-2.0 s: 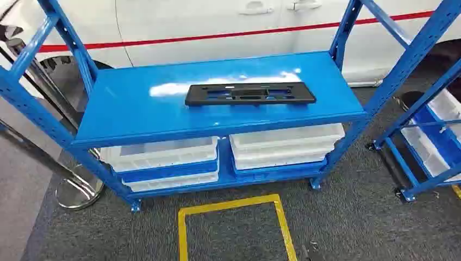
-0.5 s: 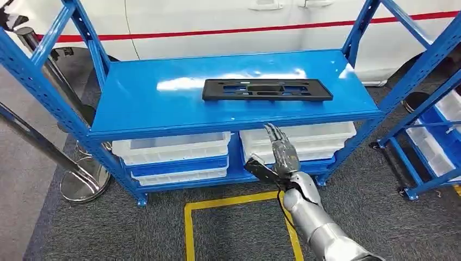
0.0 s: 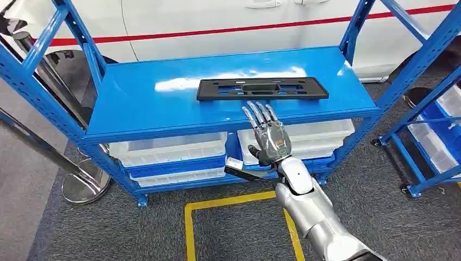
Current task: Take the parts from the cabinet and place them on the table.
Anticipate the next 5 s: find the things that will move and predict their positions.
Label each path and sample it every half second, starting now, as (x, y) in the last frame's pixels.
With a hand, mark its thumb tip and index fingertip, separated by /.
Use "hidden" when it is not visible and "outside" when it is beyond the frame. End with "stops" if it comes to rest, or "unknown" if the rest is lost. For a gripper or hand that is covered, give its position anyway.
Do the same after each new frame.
black plastic license plate holder: (261, 88) (267, 89) (265, 89) (265, 90) (269, 90) (268, 92) (266, 94) (257, 99) (263, 105) (254, 118) (261, 133)
right five-fingered robot hand: (250, 147)/(243, 107) (252, 146)/(237, 114) (259, 154)/(248, 124) (267, 159)/(261, 124) (271, 156)/(270, 118) (276, 153)/(277, 114) (280, 150)/(284, 111) (282, 149)/(287, 110) (279, 151)/(282, 112) (281, 156)/(286, 115) (281, 159)/(284, 119)

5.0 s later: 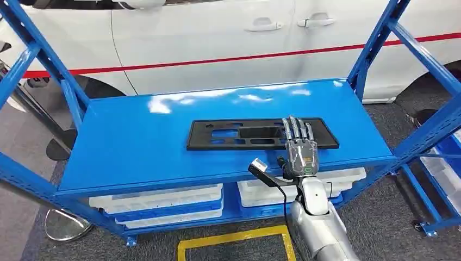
black plastic license plate holder: (261, 133) (249, 150) (245, 153) (242, 156) (241, 138) (222, 118) (196, 147) (170, 185) (169, 184) (164, 187) (159, 191)
right five-fingered robot hand: (281, 159)/(284, 119) (287, 164)/(288, 120) (287, 158)/(289, 128) (287, 151)/(290, 135) (291, 150)/(292, 136) (285, 136)/(283, 122) (274, 133)/(269, 119) (264, 152)/(256, 136) (264, 150)/(257, 133) (259, 152)/(251, 136) (253, 155)/(245, 138)

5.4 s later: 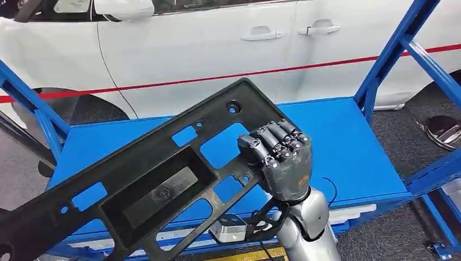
black plastic license plate holder: (156, 194) (154, 197) (153, 200) (146, 201) (137, 202) (133, 203) (135, 204) (137, 204) (140, 204) (144, 204) (146, 203)
right five-fingered robot hand: (249, 156)/(240, 140) (245, 159)/(237, 143) (241, 162)/(233, 146) (233, 162)/(225, 146) (225, 161)/(216, 145) (222, 161)/(214, 145) (224, 162)/(214, 146) (225, 162)/(215, 146) (226, 162)/(218, 146) stops

